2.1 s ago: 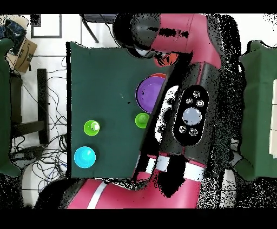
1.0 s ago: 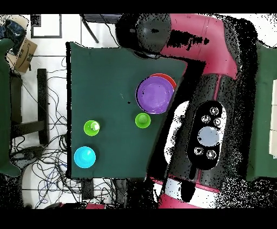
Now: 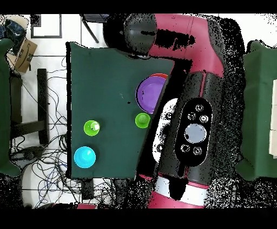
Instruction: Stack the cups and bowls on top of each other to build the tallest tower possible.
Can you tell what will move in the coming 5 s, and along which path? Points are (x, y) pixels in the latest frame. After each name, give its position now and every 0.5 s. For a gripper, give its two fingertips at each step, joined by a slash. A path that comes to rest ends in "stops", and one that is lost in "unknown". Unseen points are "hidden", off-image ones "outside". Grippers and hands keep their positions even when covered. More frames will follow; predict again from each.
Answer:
gripper: (160, 34)/(160, 34) (159, 35)/(159, 35) (160, 34)/(160, 34) (159, 37)/(159, 37) (157, 38)/(157, 38) (156, 38)/(156, 38) (155, 38)/(155, 38) (154, 38)/(154, 38) (153, 42)/(153, 42) (152, 49)/(152, 49) (152, 53)/(152, 53)

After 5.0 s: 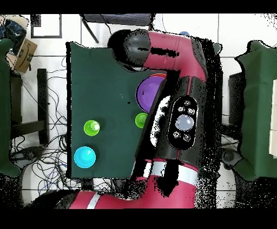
orange cup: hidden hidden (151, 69) (150, 71) hidden (133, 24) hidden hidden hidden hidden hidden
gripper: (152, 53)/(152, 53) (151, 56)/(151, 56) (151, 62)/(151, 62) (147, 62)/(155, 67) (147, 62)/(155, 68) (147, 63)/(156, 68) (148, 63)/(156, 69) (147, 63)/(155, 69) (146, 63)/(154, 68) (137, 62)/(146, 68) (124, 62)/(133, 67)

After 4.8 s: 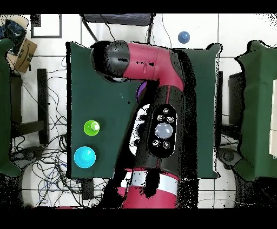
gripper: (129, 62)/(138, 67) (118, 64)/(127, 69) (116, 69)/(124, 75) (118, 74)/(126, 80) (118, 85)/(126, 91) (112, 96)/(119, 102) (108, 101)/(115, 107) (108, 107)/(115, 113) (105, 117)/(112, 123) (100, 119)/(107, 124) (98, 118)/(105, 124)

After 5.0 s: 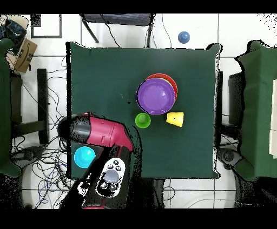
gripper: (98, 118)/(105, 124) (91, 119)/(98, 125) (85, 121)/(91, 127) (90, 119)/(96, 125) (95, 119)/(101, 125) (95, 122)/(101, 128) (92, 127)/(99, 132) (95, 132)/(101, 138) (94, 139)/(100, 145) (91, 147)/(97, 153) (87, 152)/(92, 158)

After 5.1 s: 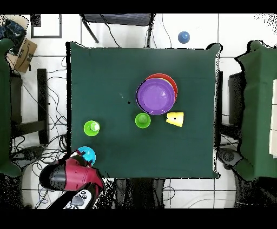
gripper: (87, 152)/(93, 158) (83, 154)/(89, 160) (80, 156)/(85, 162) (80, 154)/(85, 160) (82, 152)/(87, 157) (84, 151)/(90, 156) (86, 149)/(92, 154) (87, 149)/(93, 155) (92, 150)/(97, 155) (100, 147)/(106, 153) (100, 151)/(106, 157)

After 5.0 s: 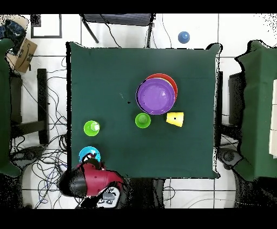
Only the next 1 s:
gripper: (98, 153)/(104, 159) (88, 160)/(95, 166) (87, 156)/(93, 162)

